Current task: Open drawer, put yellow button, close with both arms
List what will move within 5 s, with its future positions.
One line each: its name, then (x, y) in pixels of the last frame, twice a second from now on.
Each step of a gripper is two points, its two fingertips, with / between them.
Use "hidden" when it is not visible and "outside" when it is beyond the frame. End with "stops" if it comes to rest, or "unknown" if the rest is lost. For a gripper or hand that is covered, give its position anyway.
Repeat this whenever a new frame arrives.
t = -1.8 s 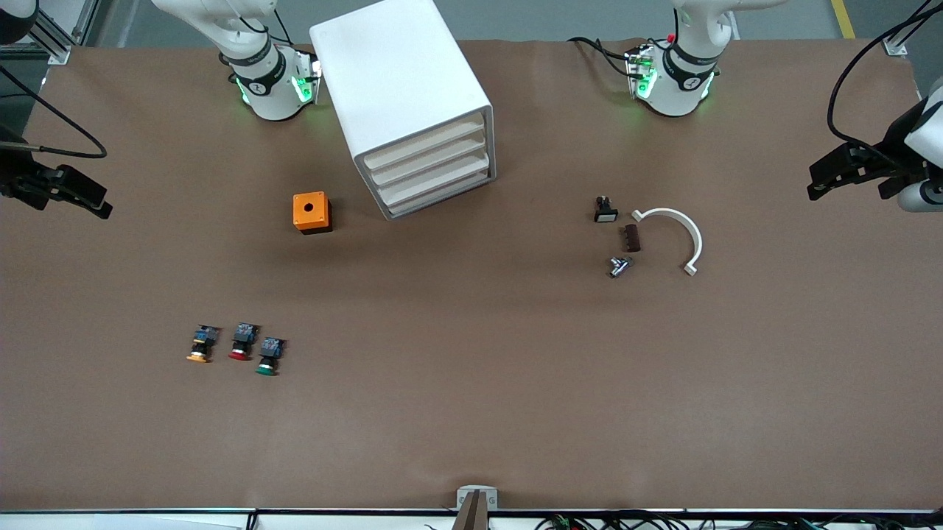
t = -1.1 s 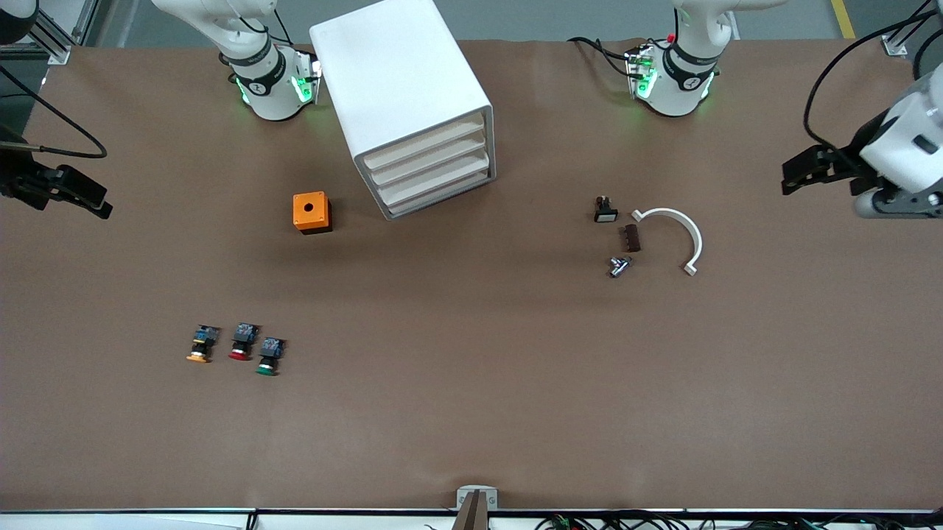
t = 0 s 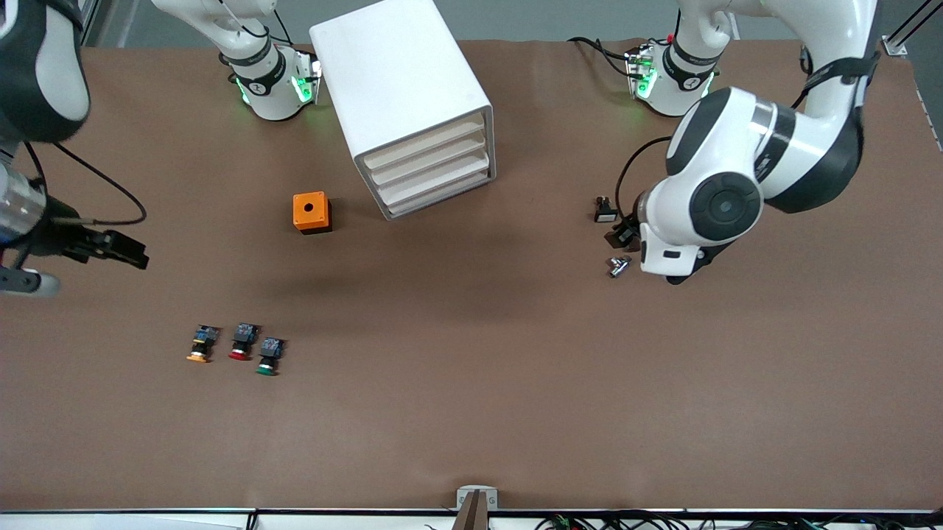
yellow push button: (203, 343) (203, 343) (203, 343) (203, 343) (203, 343) (198, 343) (201, 334) (221, 306) (240, 279) (315, 235) (397, 209)
white drawer: (405, 94) (405, 94) (405, 94) (405, 94) (405, 94) (405, 94) (408, 102) (417, 124) (427, 146) (436, 165) (436, 166)
robot's left gripper: (617, 229)/(656, 197) (575, 223)/(595, 178) (543, 211)/(552, 165) (517, 198)/(517, 159) (484, 171)/(482, 143) (460, 159)/(458, 136) (443, 151)/(441, 133) (439, 145)/(438, 141) (464, 193)/(463, 189) (475, 218)/(474, 211) (495, 253)/(494, 219)
robot's right gripper: (90, 258)/(143, 263) (134, 311)/(177, 318) (160, 325)/(198, 332) (181, 322)/(215, 328) (196, 324)/(211, 327) (195, 328)/(208, 330) (199, 313)/(212, 317) (221, 289)/(234, 296) (253, 252)/(265, 262) (337, 209)/(347, 223) (419, 189)/(426, 204)

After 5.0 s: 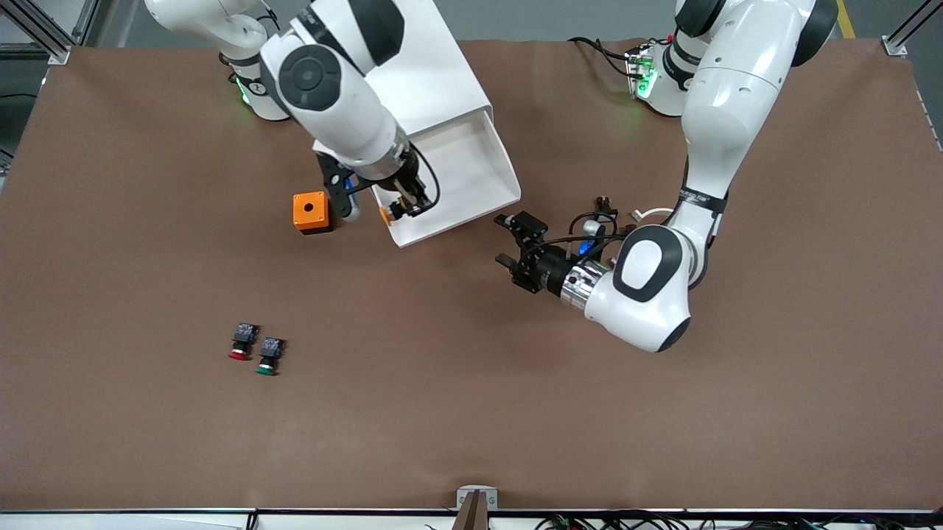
yellow push button: (401, 208) (423, 209) (442, 210) (443, 209) (443, 209) (443, 209) hidden hidden hidden (413, 143) (413, 143)
white drawer: (436, 166) (436, 166) (436, 166) (436, 166) (436, 166) (436, 166) (431, 157) (414, 116) (406, 97) stops
robot's left gripper: (497, 255)/(496, 220) (534, 271)/(532, 228) (582, 292)/(596, 247) (597, 301)/(616, 258) (615, 298)/(638, 254) (525, 273)/(561, 244) (448, 233)/(490, 220) (421, 192)/(462, 183) (412, 169)/(452, 158) (421, 184)/(460, 171) (519, 280)/(557, 254)
robot's right gripper: (422, 188)/(428, 203) (459, 190)/(463, 204) (454, 191)/(461, 224) (353, 213)/(377, 252) (223, 235)/(259, 263) (100, 251)/(147, 259) (47, 234)/(99, 240) (53, 224)/(106, 229) stops

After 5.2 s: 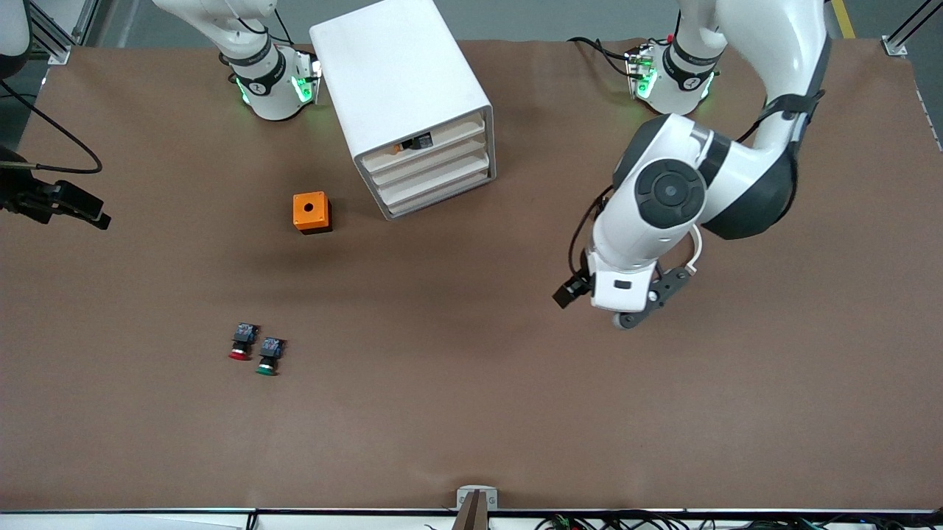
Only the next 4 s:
robot's left gripper: (564, 298)/(601, 268) (627, 301)/(675, 280) (727, 276)/(785, 262) (786, 238)/(852, 229) (786, 187)/(851, 178) (786, 157)/(851, 151) (790, 159)/(854, 154) (788, 168)/(853, 164) (786, 168)/(850, 164)

